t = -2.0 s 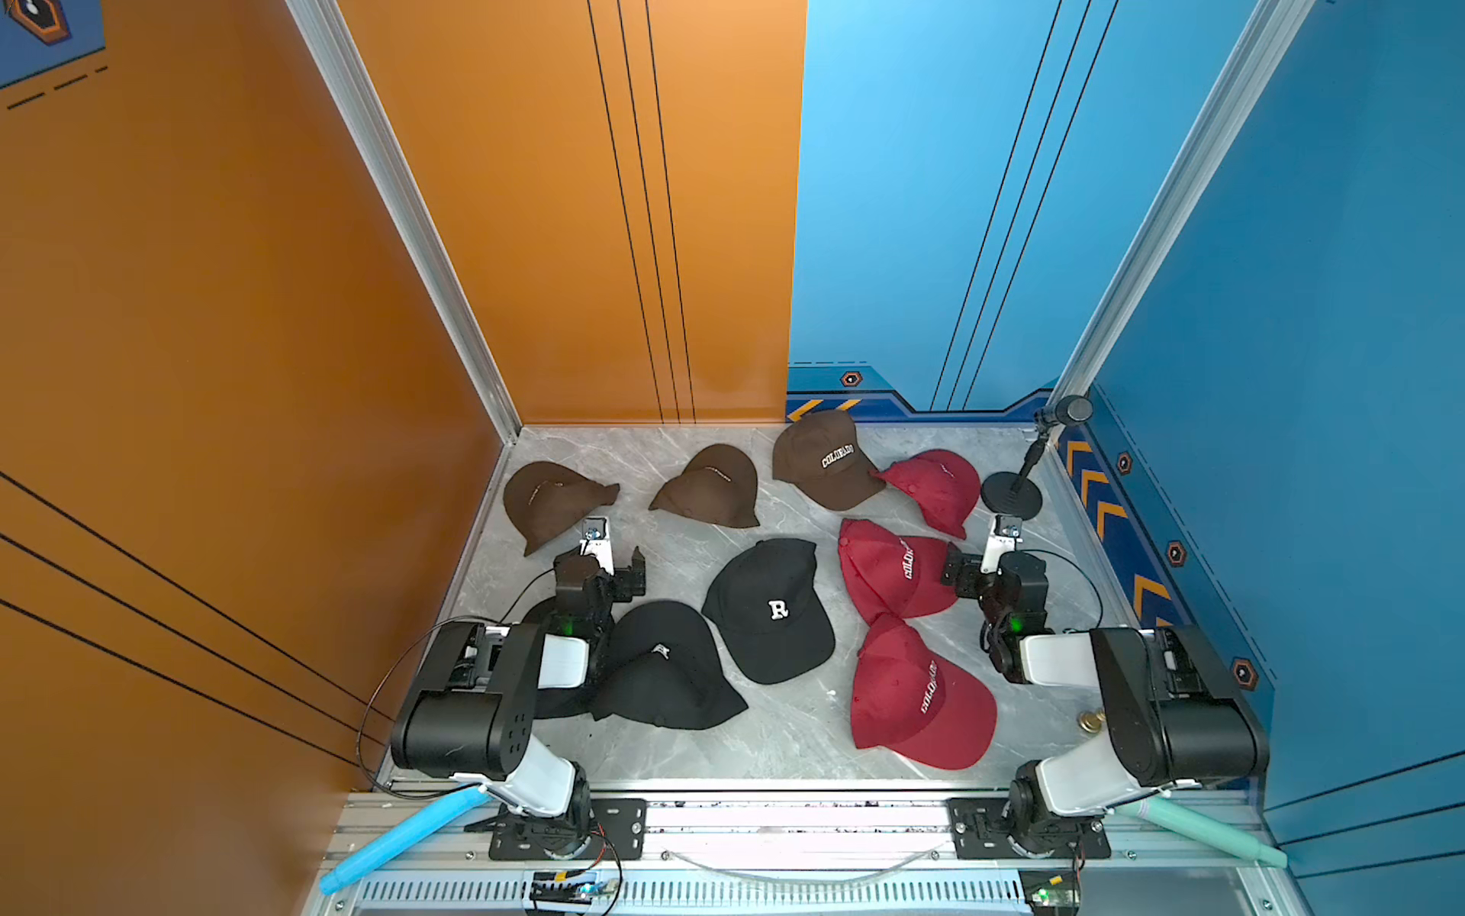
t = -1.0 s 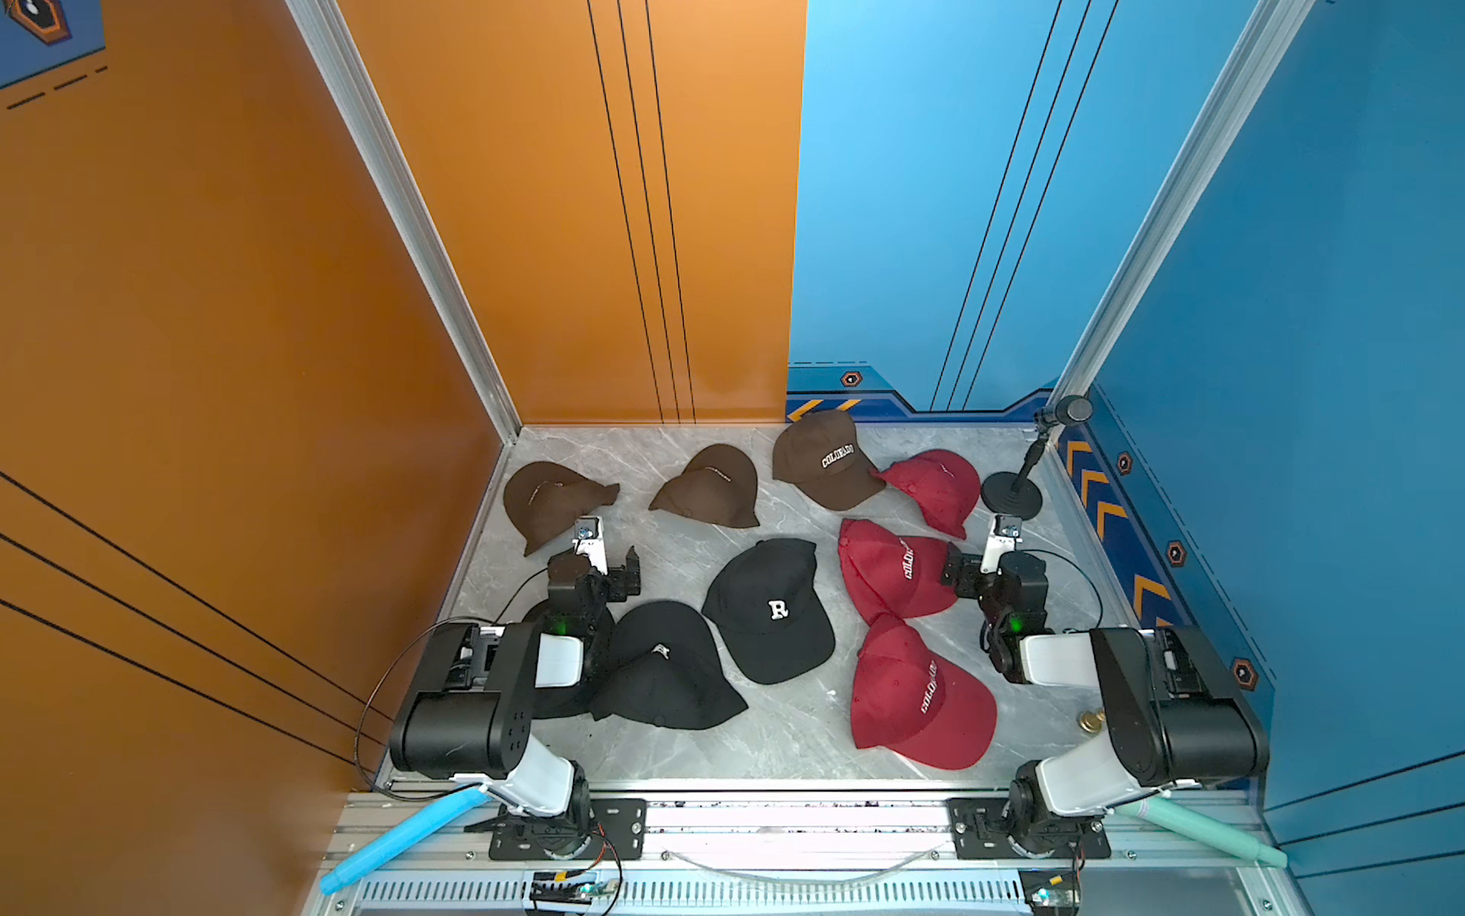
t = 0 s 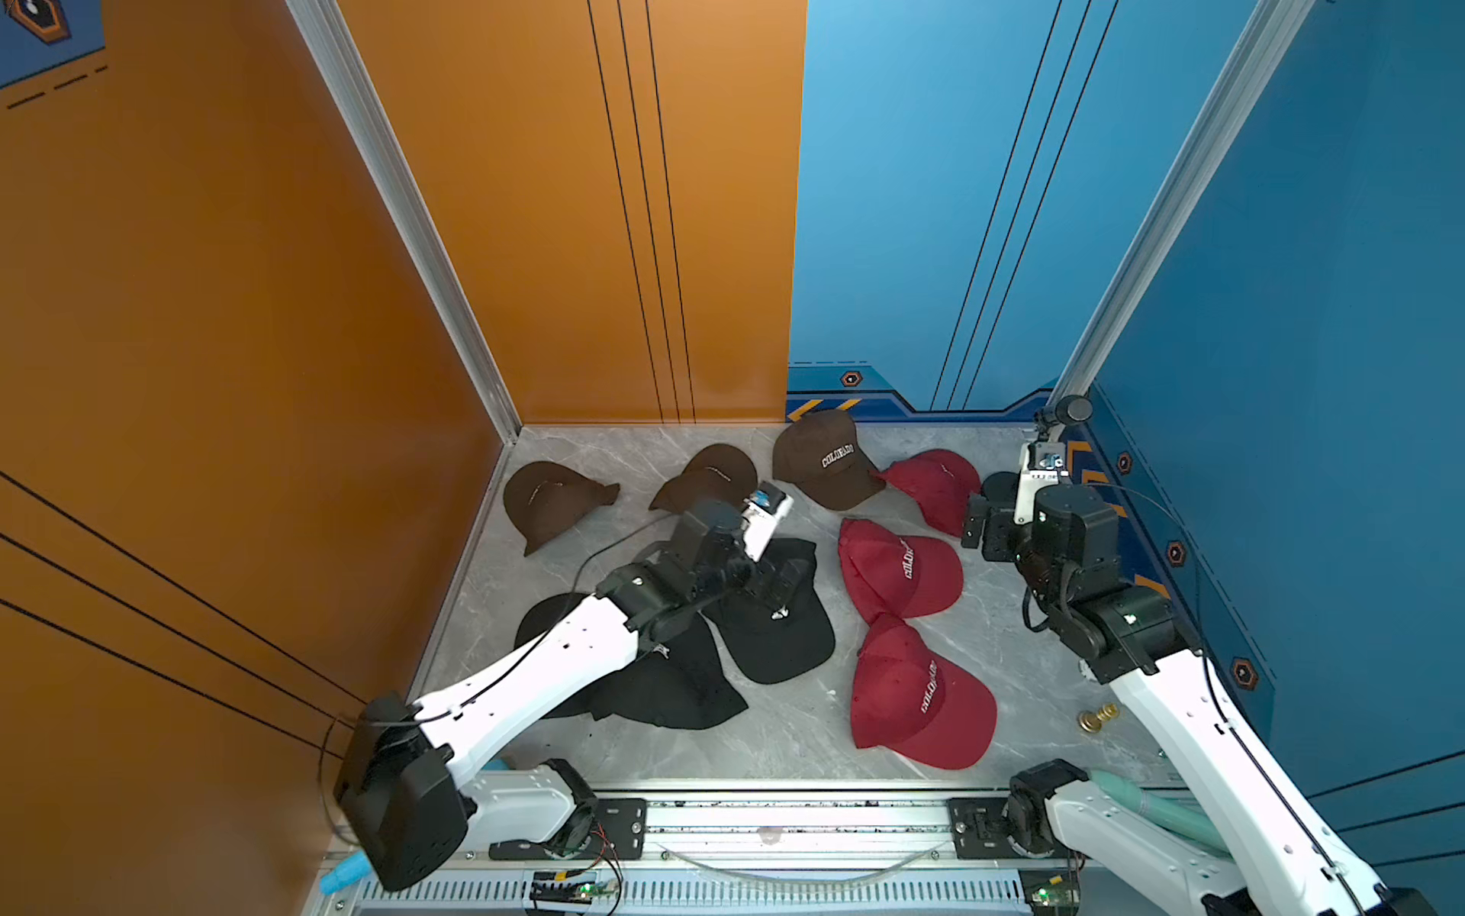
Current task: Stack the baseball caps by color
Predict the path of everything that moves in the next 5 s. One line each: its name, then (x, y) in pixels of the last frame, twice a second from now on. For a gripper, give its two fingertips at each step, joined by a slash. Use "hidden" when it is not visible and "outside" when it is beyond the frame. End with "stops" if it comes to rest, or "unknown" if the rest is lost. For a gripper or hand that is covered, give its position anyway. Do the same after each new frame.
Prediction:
red cap with white lettering: (920, 694) (920, 694) (920, 694) (923, 694) (922, 690) (906, 673) (887, 663) stops
left gripper: (808, 563)/(785, 607) (870, 655)/(845, 680) (895, 673)/(872, 692) (896, 664)/(884, 679) (892, 651)/(887, 662) (865, 626)/(860, 635) (845, 617)/(840, 626) (847, 609)/(840, 621) (818, 582)/(804, 608) (794, 572)/(776, 609) (779, 586)/(763, 627)
right gripper: (973, 497)/(966, 543) (973, 511)/(968, 556) (955, 524)/(955, 570) (949, 530)/(952, 577) (940, 538)/(945, 586) (908, 570)/(920, 616) (865, 621)/(890, 658) (852, 614)/(879, 648) (844, 617)/(870, 649) (837, 616)/(862, 648) (830, 611)/(856, 643)

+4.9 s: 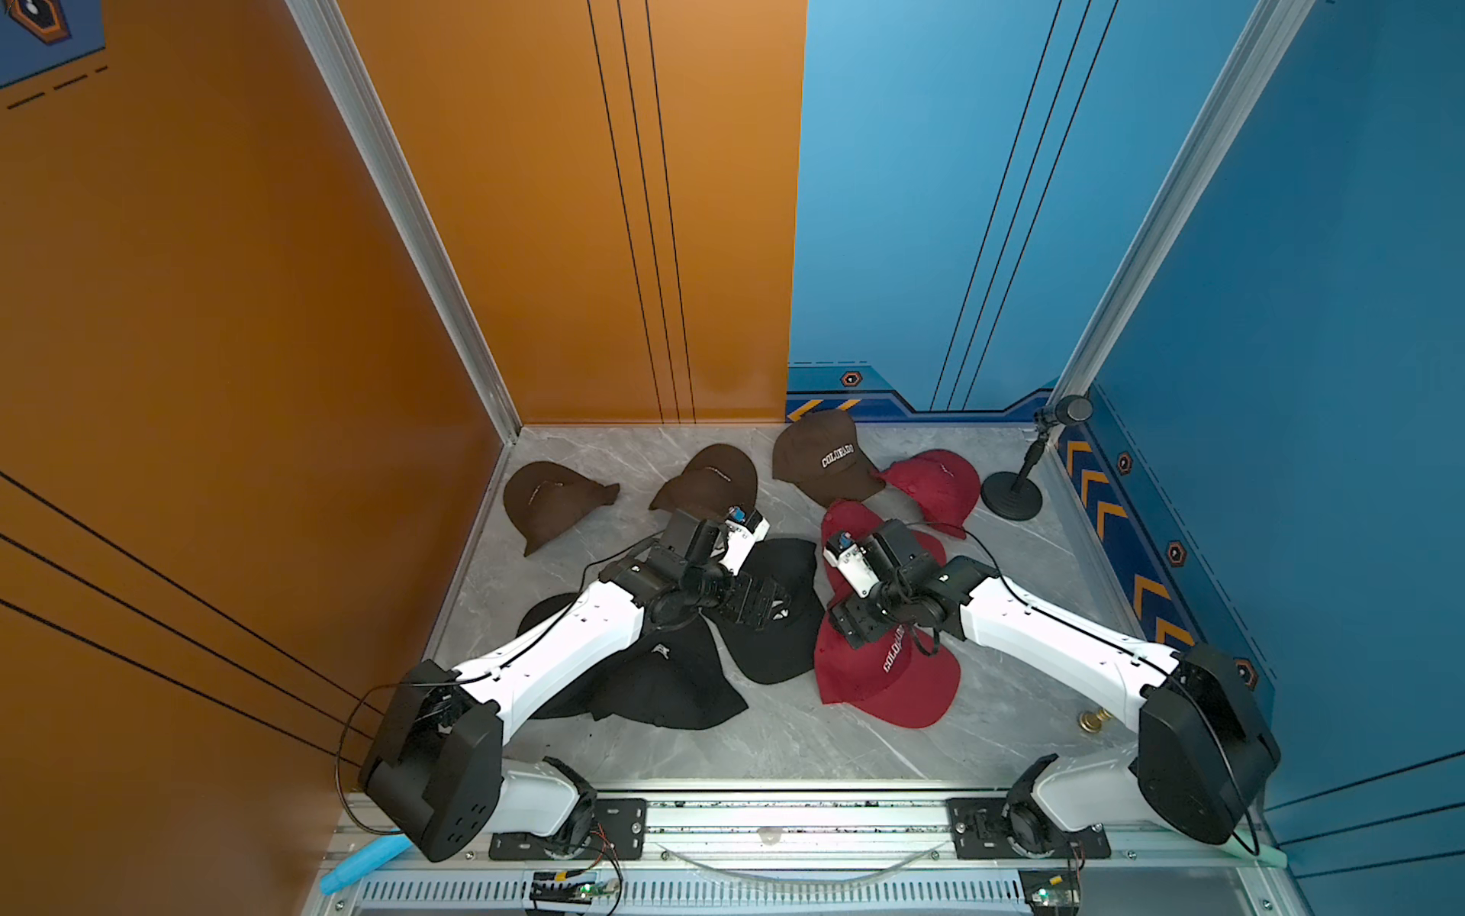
left gripper: (778, 586)/(762, 627) (788, 591)/(772, 631) (824, 614)/(810, 650) (852, 616)/(840, 637) (863, 616)/(854, 632) (858, 618)/(852, 634) (850, 610)/(843, 624) (876, 633)/(865, 646) (870, 617)/(863, 626) (866, 611)/(859, 621) (863, 607)/(856, 618)
right gripper: (831, 611)/(856, 643) (832, 610)/(858, 644) (847, 611)/(870, 646) (870, 607)/(890, 648) (865, 614)/(881, 653) (858, 611)/(870, 650) (899, 590)/(909, 631) (898, 602)/(910, 641) (876, 626)/(892, 661) (863, 630)/(884, 663) (855, 632)/(880, 664)

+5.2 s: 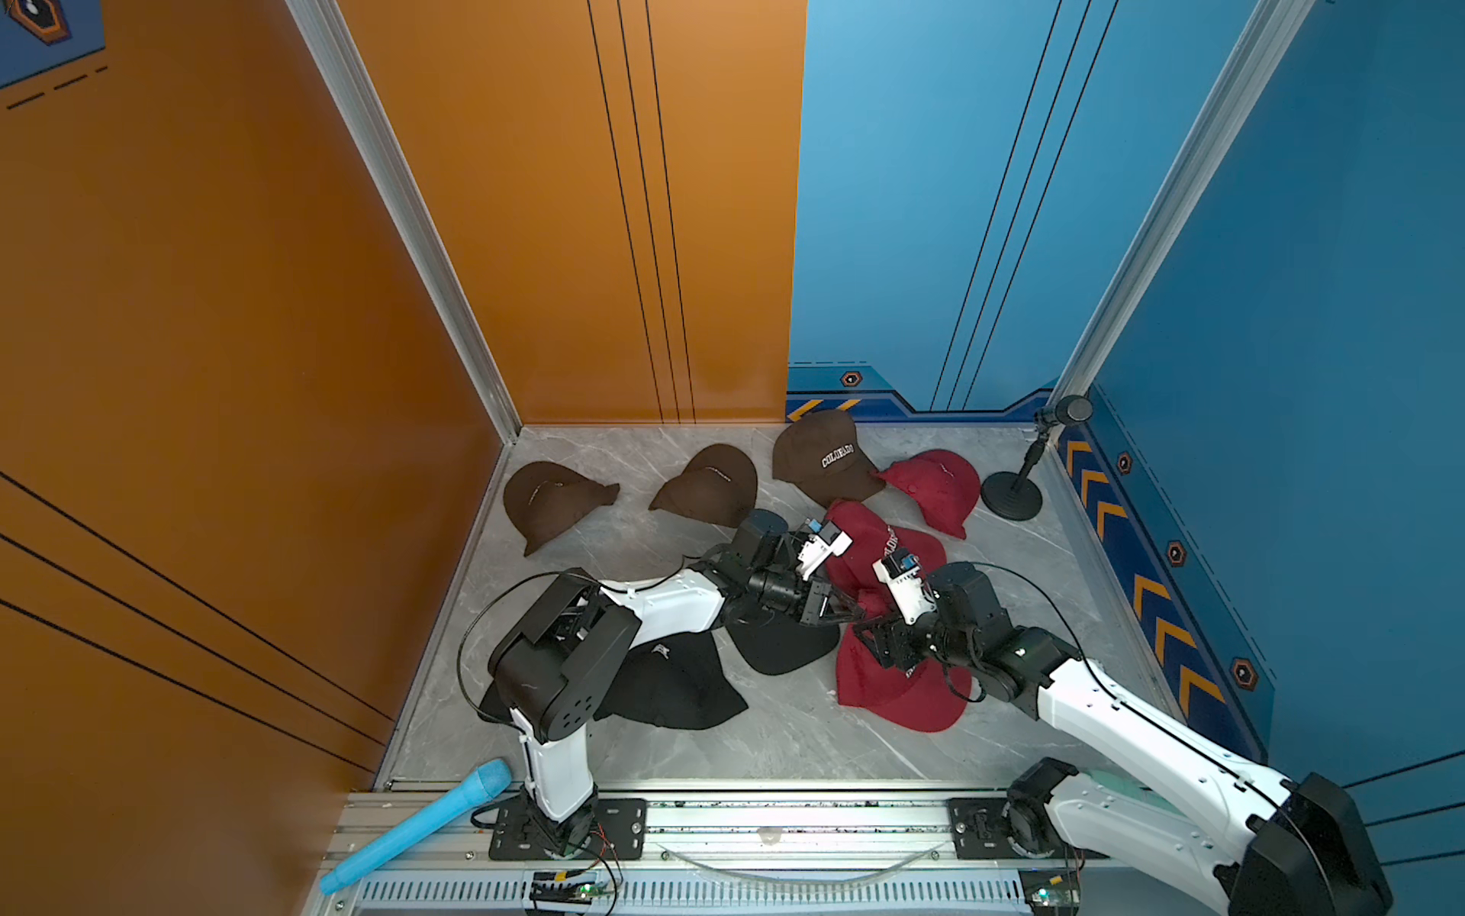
red cap with white lettering: (897, 662) (894, 661) (907, 663) (963, 665) (981, 666) stops
left gripper: (863, 607)/(856, 618) (867, 606)/(859, 617) (850, 595)/(838, 612) (787, 566)/(770, 603) (758, 585)/(744, 624) (756, 589)/(742, 627) (758, 589)/(744, 627) (808, 562)/(792, 603) (850, 544)/(833, 574) (866, 532)/(853, 558) (872, 527)/(860, 549)
right gripper: (856, 632)/(881, 664) (874, 629)/(892, 657) (899, 618)/(908, 644) (944, 601)/(949, 626) (960, 602)/(965, 624) (961, 591)/(962, 620) (955, 570)/(945, 611) (945, 558)/(937, 599) (936, 557)/(931, 598) stops

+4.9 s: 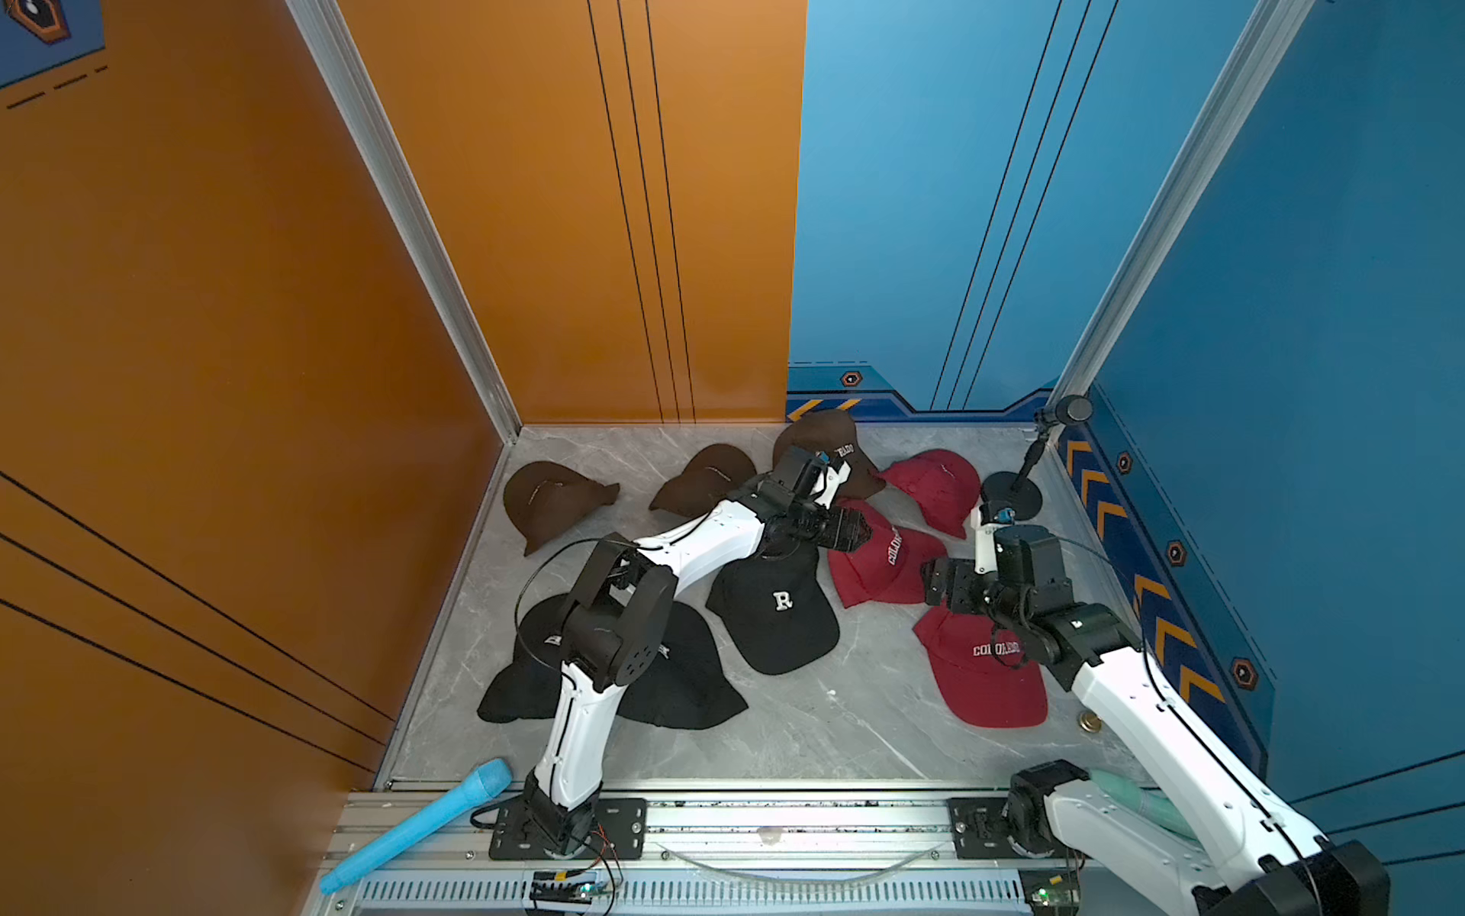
red cap with white lettering: (980, 662) (980, 662) (980, 662) (980, 662) (980, 662) (988, 668) (1007, 685) stops
red cap with white lettering: (886, 556) (900, 556) (893, 550) (868, 527) (868, 550) (863, 586) (870, 614) (870, 612) (870, 610) stops
left gripper: (870, 527)/(858, 550) (877, 529)/(865, 547) (856, 524)/(852, 536) (841, 502)/(834, 513) (843, 520)/(836, 529) (845, 550)/(838, 559) (858, 575)/(849, 584) (820, 572)/(808, 591) (782, 570)/(768, 599) (751, 568)/(735, 605) (754, 566)/(736, 605)
right gripper: (929, 561)/(927, 602) (929, 563)/(927, 605) (927, 566)/(927, 607) (921, 568)/(925, 609) (920, 568)/(925, 609) (908, 571)/(915, 611) (877, 577)/(890, 616) (867, 573)/(883, 608) (857, 569)/(876, 600) (851, 564)/(870, 592) (859, 558)/(873, 587)

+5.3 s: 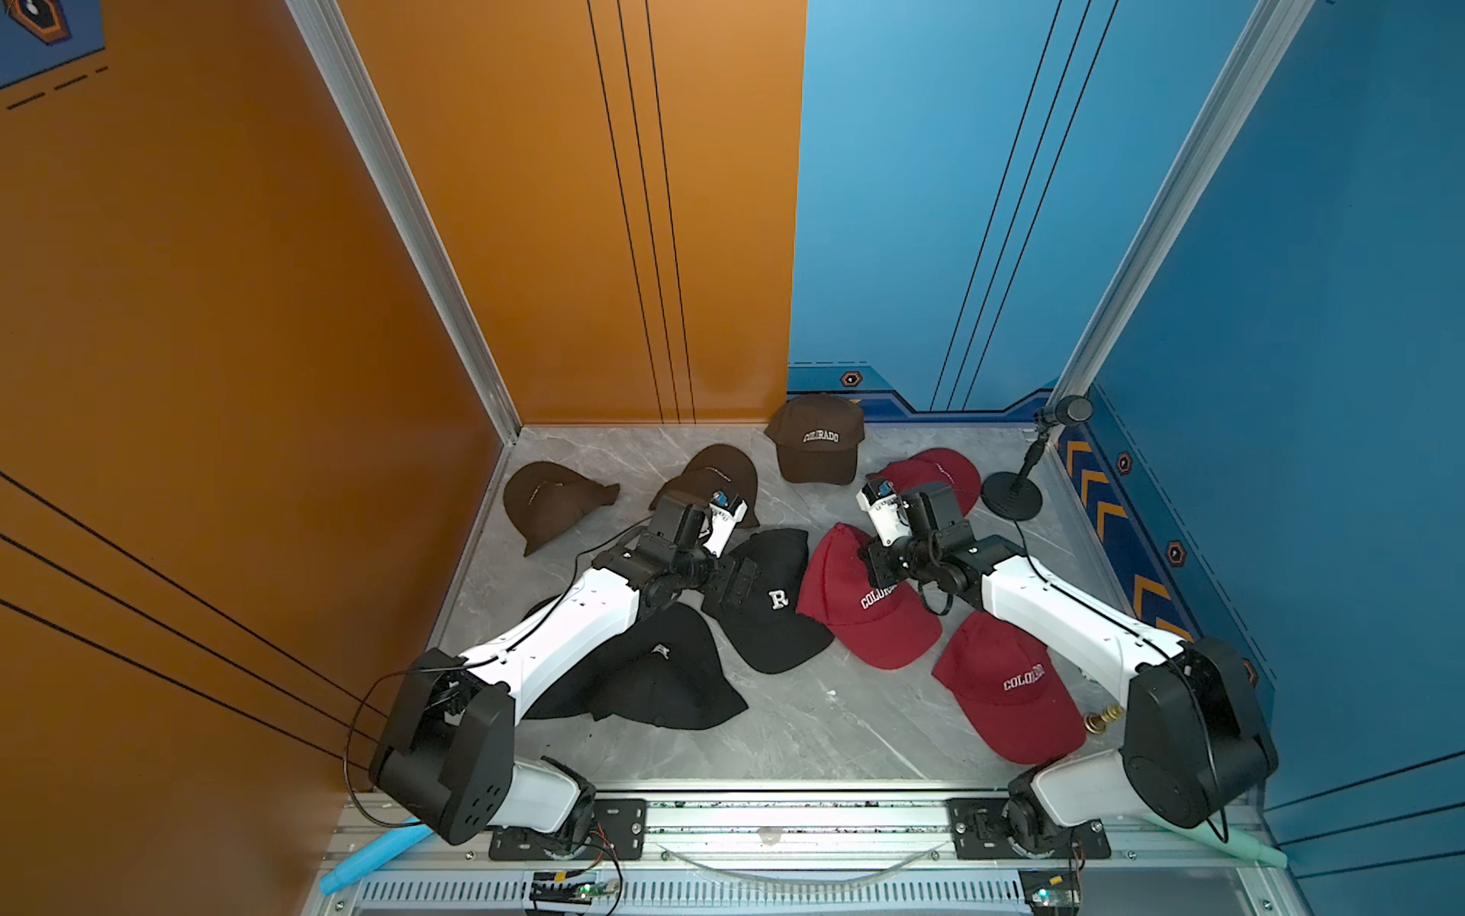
red cap with white lettering: (1007, 682) (1007, 682) (1007, 681) (1007, 680) (1007, 680) (1007, 680) (1007, 680) (1007, 679) (977, 632) (968, 616) (968, 616)
red cap with white lettering: (868, 595) (876, 575) (874, 572) (873, 569) (872, 568) (872, 568) (872, 568) (872, 568) (860, 558) stops
left gripper: (755, 566)/(737, 605) (760, 566)/(741, 605) (768, 568)/(749, 606) (777, 569)/(756, 606) (869, 591)/(843, 619) (971, 620)/(943, 640) (1001, 624)/(975, 638) (993, 606)/(980, 614) (955, 563)/(948, 572) (945, 566)/(924, 577) (866, 541)/(843, 572)
right gripper: (863, 554)/(874, 584) (880, 534)/(885, 566) (881, 521)/(885, 557) (883, 508)/(884, 549) (950, 508)/(943, 551) (1001, 526)/(993, 570) (991, 543)/(989, 587) (985, 549)/(987, 591) (979, 560)/(980, 599) (971, 563)/(969, 601) (958, 555)/(956, 592)

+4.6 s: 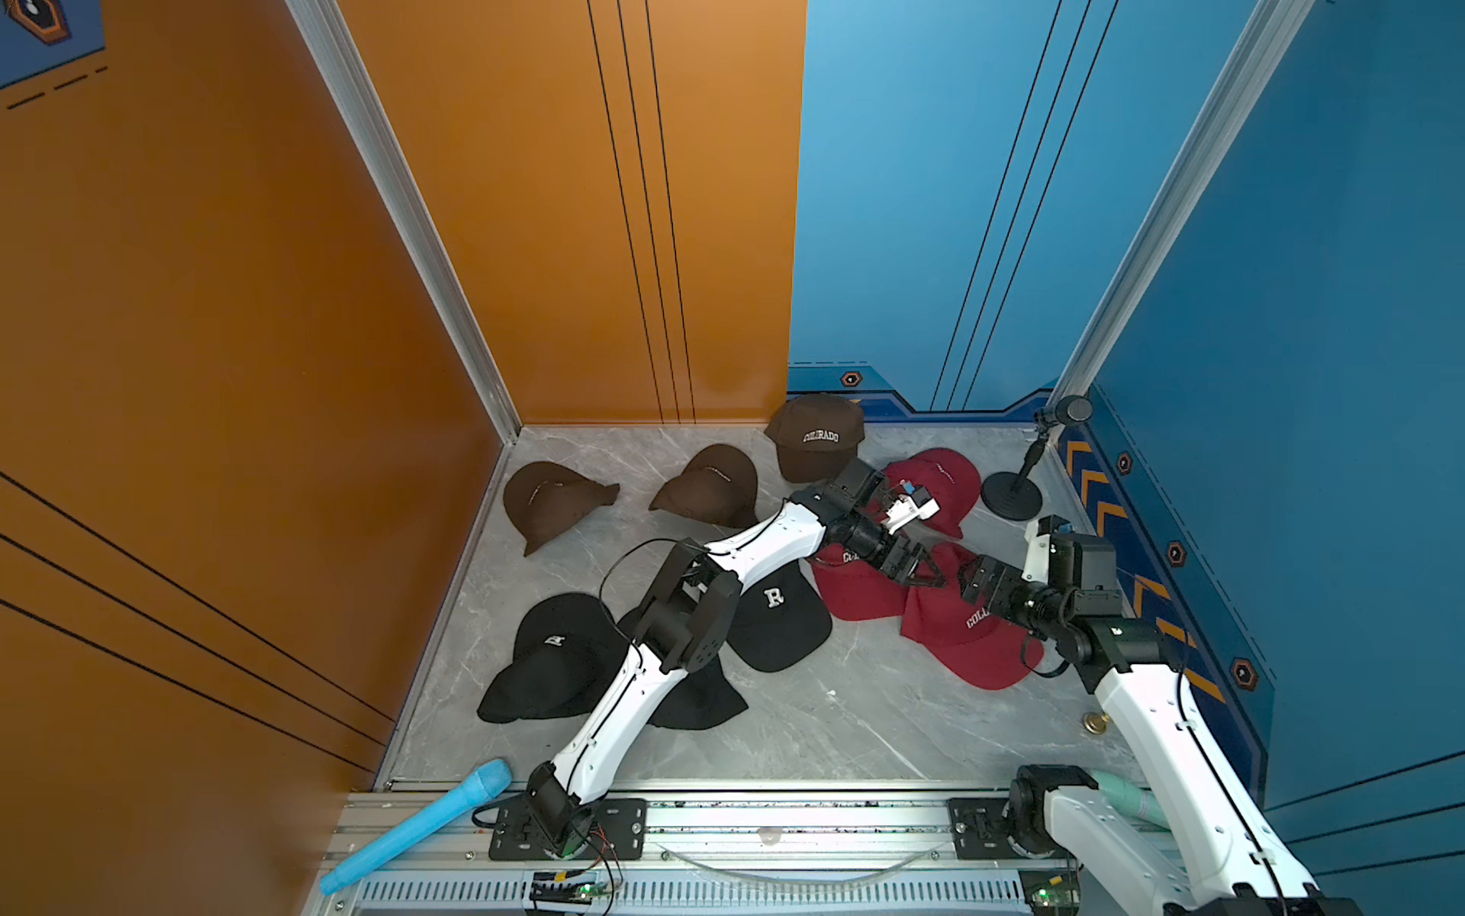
red cap with white lettering: (968, 616) (968, 616) (967, 615) (966, 614) (963, 614) (965, 608) (966, 587) (922, 555) (884, 539) (867, 542) (864, 547)
left gripper: (945, 572)/(920, 584) (838, 529)/(815, 568) (802, 549)/(783, 589) (767, 569)/(750, 610) (761, 575)/(745, 616) (751, 580)/(738, 622) (722, 589)/(716, 633) (707, 594)/(702, 637) stops
right gripper: (968, 563)/(966, 600) (955, 552)/(952, 589) (950, 553)/(950, 587) (946, 554)/(948, 586) (945, 557)/(948, 586) (952, 554)/(954, 582) (959, 537)/(959, 564) (915, 508)/(915, 534) (877, 493)/(877, 515) (857, 496)/(857, 517) (850, 503)/(850, 526)

